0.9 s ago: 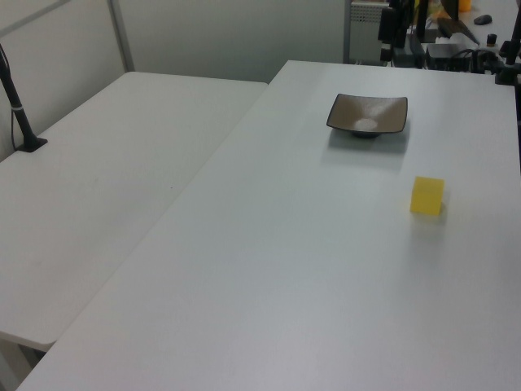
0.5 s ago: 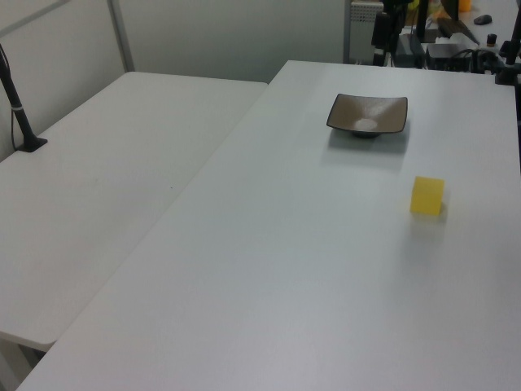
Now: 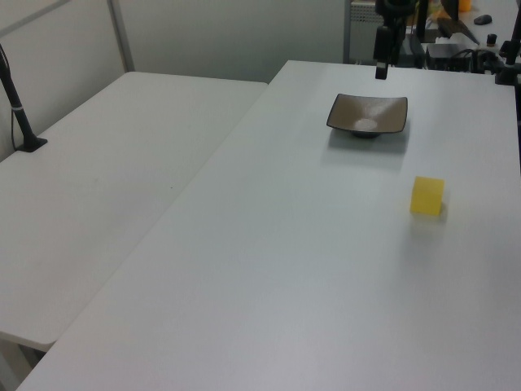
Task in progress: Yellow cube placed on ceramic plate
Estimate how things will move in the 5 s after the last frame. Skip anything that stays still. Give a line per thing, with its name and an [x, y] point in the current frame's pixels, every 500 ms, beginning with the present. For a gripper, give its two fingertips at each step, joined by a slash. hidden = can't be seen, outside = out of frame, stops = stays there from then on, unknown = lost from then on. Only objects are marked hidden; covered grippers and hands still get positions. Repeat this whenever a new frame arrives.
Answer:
yellow cube: [427, 195] [427, 195] [427, 195] [427, 195] [427, 195] [427, 195] [427, 195] [427, 195] [428, 194] [424, 189] [413, 168]
gripper: [393, 67]/[382, 80] [410, 95]/[406, 110] [430, 119]/[428, 136] [427, 152]/[425, 171] [426, 168]/[424, 187] [430, 174]/[429, 194] [432, 174]/[431, 195] [432, 180]/[432, 202] [432, 187]/[432, 206] [431, 191]/[431, 205] [419, 169]/[417, 182]

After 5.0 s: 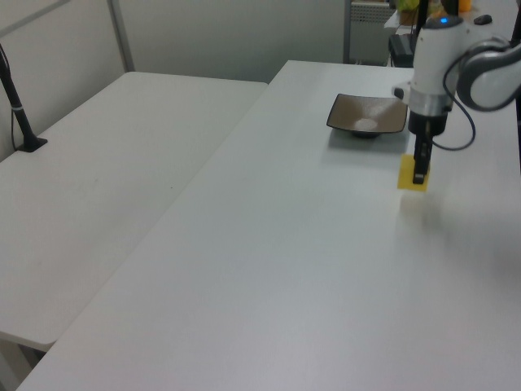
yellow cube: [414, 173] [403, 110] [397, 72] [385, 52] [370, 58] [362, 75] [363, 98] [365, 109] [367, 114] stops
gripper: [419, 172]/[418, 186] [411, 109]/[408, 119] [409, 72]/[405, 79] [393, 50]/[388, 56] [374, 61]/[374, 69] [365, 76]/[365, 86] [366, 99]/[367, 109] [370, 109]/[370, 120] [371, 107]/[372, 122] [375, 86]/[367, 102] [398, 37]/[391, 50]

